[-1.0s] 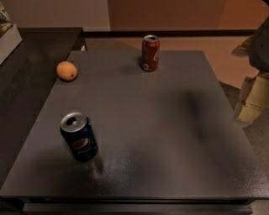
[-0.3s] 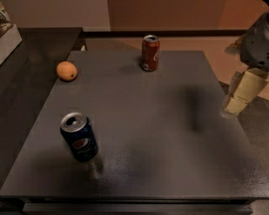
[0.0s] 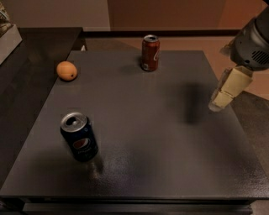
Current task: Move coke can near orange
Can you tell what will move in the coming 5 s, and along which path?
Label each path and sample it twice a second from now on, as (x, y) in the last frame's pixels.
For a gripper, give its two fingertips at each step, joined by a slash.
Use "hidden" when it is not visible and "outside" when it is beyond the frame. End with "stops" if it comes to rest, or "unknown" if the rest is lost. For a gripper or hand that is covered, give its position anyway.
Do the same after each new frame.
red coke can: (150, 53) (150, 53) (150, 53) (150, 53) (150, 53) (150, 53) (151, 53) (151, 52) (150, 52) (144, 48) (133, 43)
robot gripper with beige fingers: (214, 109)/(221, 51) (197, 94)/(213, 45) (181, 80)/(202, 41) (165, 69)/(190, 37) (153, 61)/(179, 34) (145, 58)/(169, 32) (142, 55)/(160, 35) (142, 54)/(151, 42) (142, 53)/(148, 44) (136, 49)/(142, 39) (126, 45)/(132, 34)

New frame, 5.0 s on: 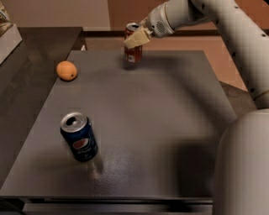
red coke can: (133, 43) (127, 42) (119, 45) (110, 49) (101, 54) (95, 56) (92, 58) (90, 61) (89, 63) stops
robot gripper with beige fingers: (126, 45)/(132, 34) (119, 46)/(125, 34) (111, 48)/(116, 37) (103, 52)/(107, 41) (95, 56)/(98, 45) (88, 58)/(92, 47) (85, 61)/(88, 50) (84, 64)/(87, 52) (82, 67)/(85, 55) (83, 72)/(84, 50) (84, 78)/(82, 46)

